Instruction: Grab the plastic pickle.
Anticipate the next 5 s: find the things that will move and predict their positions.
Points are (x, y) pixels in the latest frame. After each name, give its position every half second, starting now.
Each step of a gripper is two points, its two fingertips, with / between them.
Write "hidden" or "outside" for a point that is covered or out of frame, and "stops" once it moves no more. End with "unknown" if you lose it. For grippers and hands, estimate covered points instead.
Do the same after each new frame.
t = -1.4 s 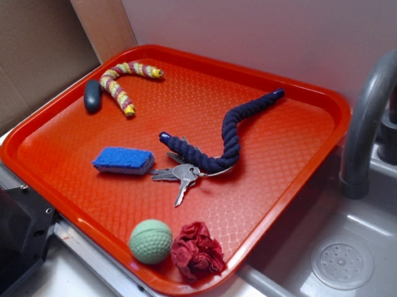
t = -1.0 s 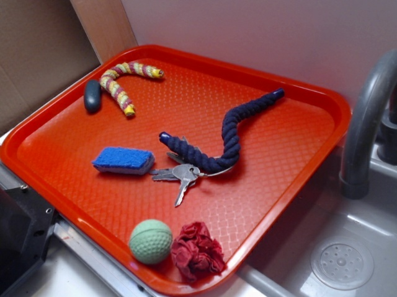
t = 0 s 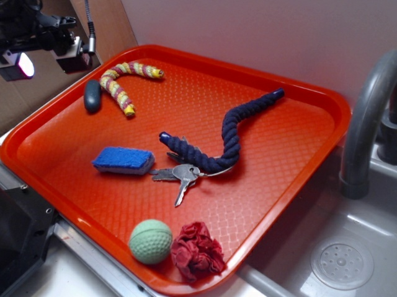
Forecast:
dark green plastic pickle: (92, 96) (94, 95) (95, 95) (96, 95) (97, 94) (99, 93) (107, 88) (103, 92) (86, 116) (79, 127) (79, 127)
yellow and pink twisted rope: (120, 79) (120, 78) (119, 77) (119, 76) (118, 76) (119, 75) (126, 70) (125, 73) (115, 92) (110, 100) (110, 100)
robot's right gripper: (33, 66)/(79, 59) (63, 81)/(106, 75) (82, 92)/(121, 86) (79, 95)/(117, 90) (70, 100)/(109, 96) (81, 98)/(119, 97) (93, 97)/(124, 96) (89, 101)/(120, 100) (82, 108)/(113, 109) (75, 79)/(89, 81) (58, 84)/(79, 86)

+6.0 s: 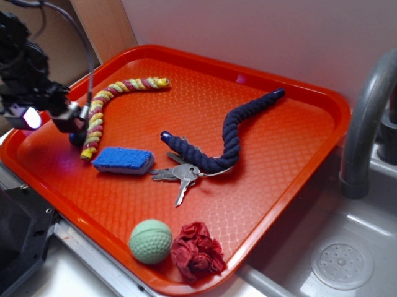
dark green plastic pickle: (79, 127) (79, 127) (78, 127) (79, 127) (79, 127) (84, 127) (85, 129) (53, 164) (53, 174) stops
yellow and pink twisted rope: (110, 100) (114, 99) (117, 97) (120, 93) (124, 88) (126, 85) (127, 84) (110, 107) (104, 113) stops
robot's right gripper: (42, 119)/(79, 120) (60, 117)/(96, 122) (62, 116)/(98, 121) (65, 116)/(102, 120) (70, 114)/(106, 118) (86, 110)/(107, 113) (94, 111)/(104, 112) (79, 134)/(89, 135) (53, 97)/(64, 99) (42, 112)/(71, 110) (35, 142)/(81, 140)

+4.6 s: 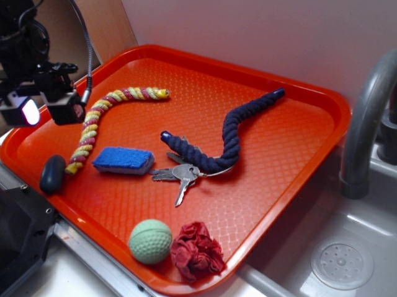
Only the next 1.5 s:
dark green plastic pickle: (53, 174) (53, 174) (61, 174) (68, 177)
robot's right gripper: (37, 117)/(72, 114) (38, 151)/(83, 150) (55, 173)/(93, 175) (65, 175)/(95, 177)

